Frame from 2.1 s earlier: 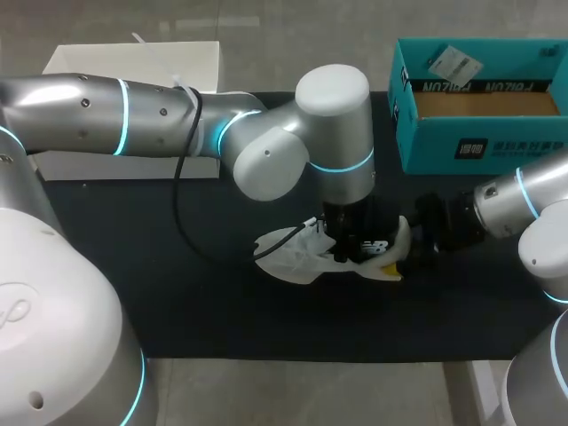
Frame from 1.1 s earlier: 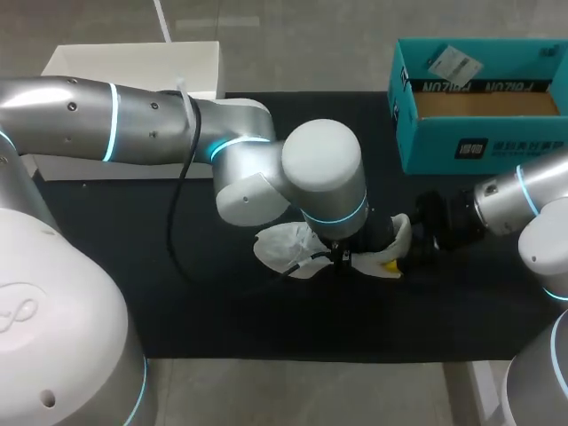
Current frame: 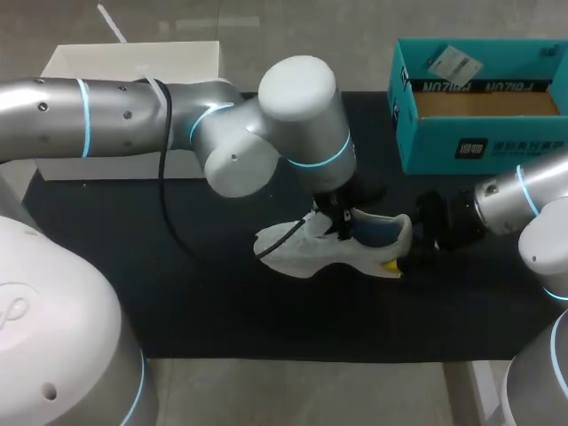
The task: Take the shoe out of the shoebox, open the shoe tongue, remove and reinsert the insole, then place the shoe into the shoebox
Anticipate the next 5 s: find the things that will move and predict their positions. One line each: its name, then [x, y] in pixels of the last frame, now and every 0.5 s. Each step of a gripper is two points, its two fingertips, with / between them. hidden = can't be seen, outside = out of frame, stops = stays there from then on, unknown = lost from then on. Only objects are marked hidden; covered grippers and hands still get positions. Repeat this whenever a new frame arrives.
blue and black insole: [338, 240] [343, 229] [356, 211] [375, 180] [379, 162] [382, 154] [383, 163] [385, 187] [373, 219] [362, 240] [345, 257]
robot's left gripper: [348, 228]/[348, 228] [346, 218]/[346, 218] [361, 196]/[361, 196] [383, 164]/[383, 164] [375, 147]/[375, 147] [377, 144]/[377, 144] [378, 143]/[378, 143] [377, 166]/[377, 166] [361, 191]/[361, 191] [340, 217]/[340, 217] [322, 237]/[322, 237]

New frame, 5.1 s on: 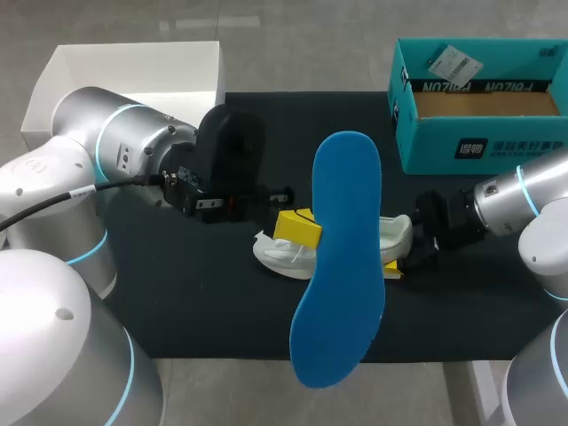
robot's right gripper: [385, 270]/[384, 239] [385, 270]/[384, 239] [395, 262]/[394, 227] [400, 252]/[400, 217] [399, 249]/[401, 213] [399, 245]/[404, 209] [398, 243]/[403, 207] [398, 243]/[403, 207] [399, 244]/[404, 208] [382, 227]/[388, 191] [361, 226]/[365, 192]

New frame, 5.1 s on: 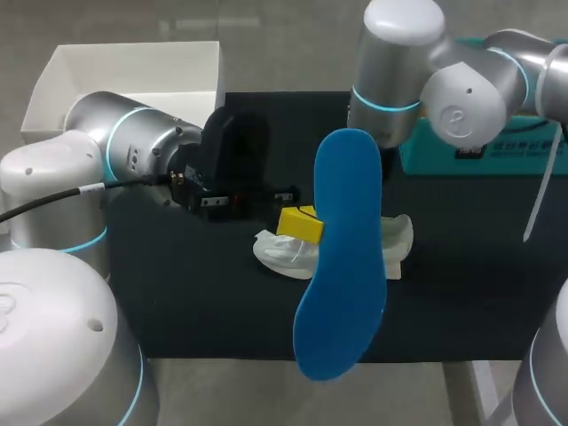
white sneaker: [333, 248] [333, 247] [332, 243] [331, 213] [329, 210] [328, 209] [328, 211] stops
robot's right gripper: [359, 229]/[362, 195] [343, 235]/[346, 213] [343, 226]/[343, 224] [343, 205]/[344, 204] [333, 201]/[335, 200] [335, 194]/[337, 194] [335, 196]/[337, 196] [338, 204]/[339, 204] [325, 205]/[345, 206] [327, 195]/[360, 203] [326, 184]/[357, 196]

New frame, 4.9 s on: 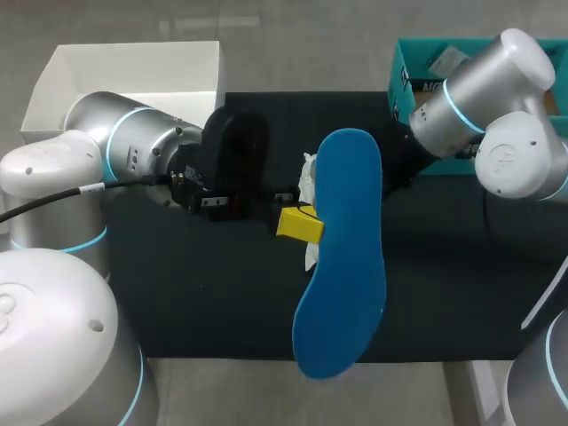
blue and black insole: [343, 256] [343, 256] [343, 256] [343, 256] [343, 256] [337, 245] [331, 235] [325, 225] [327, 208] [326, 194] [319, 181]
robot's left gripper: [321, 231]/[321, 231] [321, 231]/[321, 231] [321, 231]/[321, 231] [321, 231]/[321, 231] [321, 231]/[321, 231] [321, 231]/[321, 231] [325, 235]/[325, 235] [305, 219]/[305, 219] [300, 220]/[300, 220] [310, 194]/[310, 194] [296, 180]/[296, 180]
robot's right gripper: [328, 194]/[360, 203] [342, 153]/[362, 180] [374, 128]/[374, 166] [381, 124]/[383, 163] [380, 126]/[382, 165] [388, 93]/[386, 134] stops

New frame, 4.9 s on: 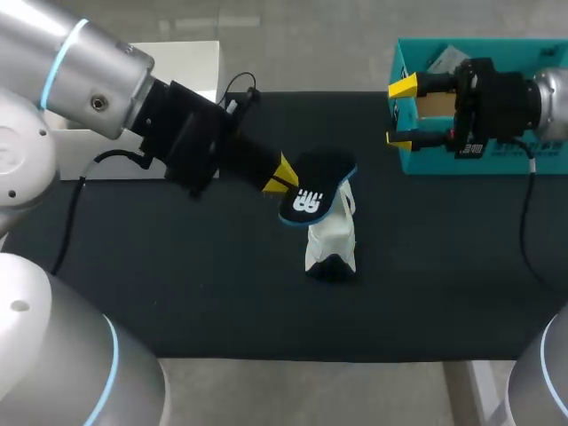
blue and black insole: [317, 187] [334, 168] [348, 168] [358, 159] [360, 158] [356, 168] [351, 175] [343, 174] [342, 164] stops
robot's left gripper: [296, 184]/[296, 184] [311, 163]/[311, 163] [334, 180]/[334, 180] [342, 166]/[342, 166] [349, 163]/[348, 165] [345, 145]/[314, 173] [348, 101]/[296, 132] [362, 81]/[303, 99] [363, 74]/[301, 81] stops
robot's right gripper: [389, 94]/[387, 136] [389, 94]/[387, 136] [377, 98]/[375, 134] [371, 119]/[370, 133] [370, 125]/[370, 128] [366, 136]/[366, 139] [357, 146]/[358, 148] [349, 142]/[350, 144] [349, 134]/[349, 137] stops

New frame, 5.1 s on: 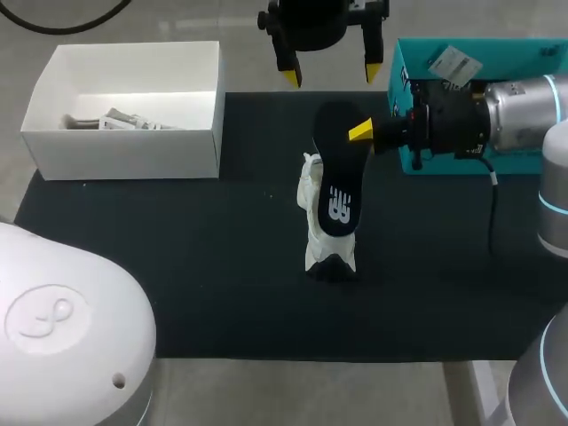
blue and black insole: [340, 167] [346, 169] [352, 150] [355, 142] [353, 144] [349, 148] [343, 155] [338, 161] [335, 169] [326, 181] [317, 184]
robot's left gripper: [365, 78]/[303, 84] [367, 81]/[308, 95] [329, 90]/[279, 116] [325, 94]/[289, 130] [337, 104]/[324, 131] [346, 111]/[341, 128] [349, 121]/[349, 123] [339, 134]/[339, 135] [331, 142]/[331, 144] [323, 154]/[323, 156] [312, 157]/[312, 158]
robot's right gripper: [349, 137]/[349, 140] [354, 138]/[354, 141] [362, 125]/[362, 127] [365, 114]/[365, 117] [363, 112]/[363, 114] [358, 117]/[357, 120] [359, 118]/[358, 124] [404, 122]/[401, 157] [415, 124]/[413, 165] [473, 145]/[486, 177] [522, 136]/[540, 168]

